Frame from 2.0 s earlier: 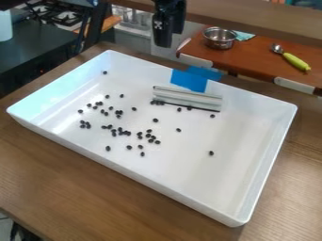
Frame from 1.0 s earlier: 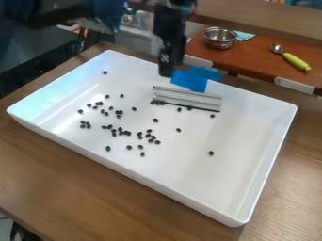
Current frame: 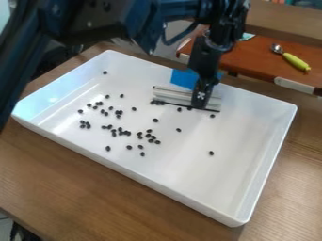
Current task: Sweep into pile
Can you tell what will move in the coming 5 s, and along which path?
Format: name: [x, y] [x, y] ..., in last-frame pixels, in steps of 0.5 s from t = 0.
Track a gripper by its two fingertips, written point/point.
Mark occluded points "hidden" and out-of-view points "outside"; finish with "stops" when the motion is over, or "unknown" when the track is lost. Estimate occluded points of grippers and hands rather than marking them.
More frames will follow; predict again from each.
silver aluminium bar: [187, 99] [177, 101] [167, 104] [148, 111] [124, 120] [102, 128] [132, 119] [188, 107] [220, 108] [240, 113] [231, 122]
black beans: [129, 121] [128, 121] [128, 122] [125, 123] [117, 127] [104, 134] stops
black robot gripper: [198, 108]/[206, 93] [186, 110]/[194, 97] [175, 113]/[182, 102] [154, 123]/[163, 112] [128, 134]/[140, 123] [106, 142]/[118, 130] [138, 133]/[149, 121] [194, 123]/[206, 111] [223, 125]/[238, 114] [240, 130]/[256, 121] [230, 138]/[248, 130]

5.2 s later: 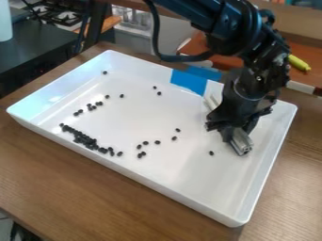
silver aluminium bar: [228, 125] [215, 127] [182, 127] [137, 130] [102, 131] [148, 116] [195, 102] [230, 122] [232, 129] [206, 131] [173, 129]
black beans: [102, 133] [102, 133] [101, 132] [96, 131] [90, 130] stops
black robot gripper: [226, 141]/[245, 134] [213, 143]/[233, 135] [177, 142]/[196, 136] [129, 144]/[148, 140] [91, 147]/[112, 143] [141, 133]/[161, 126] [191, 119]/[209, 110] [227, 139]/[246, 131] [229, 146]/[248, 139] [202, 148]/[221, 141] [167, 145]/[186, 138]

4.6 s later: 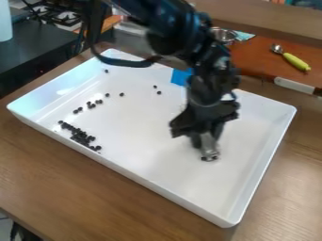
silver aluminium bar: [201, 132] [166, 129] [128, 122] [122, 113] [130, 103] [158, 91] [186, 79] [181, 85] [174, 90] [155, 94] [128, 98]
black beans: [89, 129] [88, 129] [87, 129] [84, 128] [83, 127] stops
black robot gripper: [196, 148]/[215, 141] [160, 144]/[178, 138] [120, 137]/[139, 131] [116, 129]/[134, 122] [127, 119]/[143, 111] [158, 106]/[172, 96] [190, 92]/[201, 82] [184, 98]/[196, 87] [178, 104]/[189, 93] [160, 107]/[171, 96] [134, 111]/[144, 99]

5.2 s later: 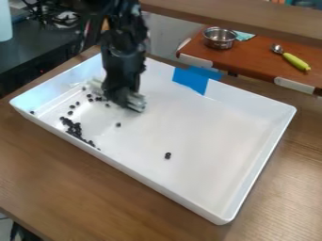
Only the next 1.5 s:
silver aluminium bar: [116, 95] [100, 101] [107, 102] [142, 86]
black robot gripper: [122, 107]/[133, 96] [104, 114]/[116, 105] [112, 114]/[124, 104] [149, 97]/[158, 85]

